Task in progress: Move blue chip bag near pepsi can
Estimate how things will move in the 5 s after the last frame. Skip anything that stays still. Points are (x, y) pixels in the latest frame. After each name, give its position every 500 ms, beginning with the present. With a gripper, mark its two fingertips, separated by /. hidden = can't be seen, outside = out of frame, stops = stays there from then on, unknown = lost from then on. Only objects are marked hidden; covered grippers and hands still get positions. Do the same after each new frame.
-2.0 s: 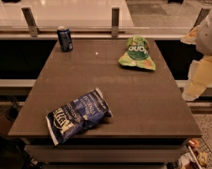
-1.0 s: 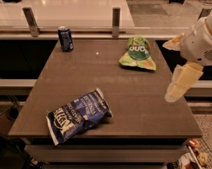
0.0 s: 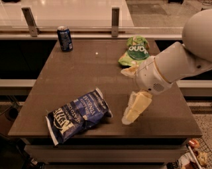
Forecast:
blue chip bag: (78, 116) (78, 116) (78, 116) (78, 116) (78, 116) (78, 116) (77, 117) (77, 113) (80, 107) (85, 100) (90, 92)
robot gripper: (125, 123)/(121, 72) (114, 128)/(111, 75) (113, 127)/(110, 74) (98, 129)/(96, 77) (91, 132)/(88, 84) (86, 135)/(83, 91) (82, 133)/(80, 95) (81, 125)/(81, 99) (84, 117)/(84, 95) (89, 109)/(89, 88) (93, 101)/(94, 82)

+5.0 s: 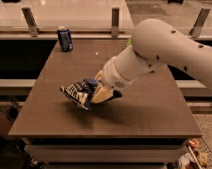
blue chip bag: (90, 92) (95, 71) (99, 50) (96, 45) (93, 44) (89, 43) (86, 42) (82, 42) (79, 41) (79, 42) (78, 43)
robot gripper: (93, 101)/(94, 82) (97, 80)/(98, 61) (101, 59)/(103, 40) (98, 54)/(99, 35) (95, 51)/(95, 34) (93, 51)/(92, 34) (91, 49)/(89, 34) (88, 48)/(85, 33) (84, 47)/(80, 32) (84, 48)/(80, 33) (83, 49)/(79, 34)

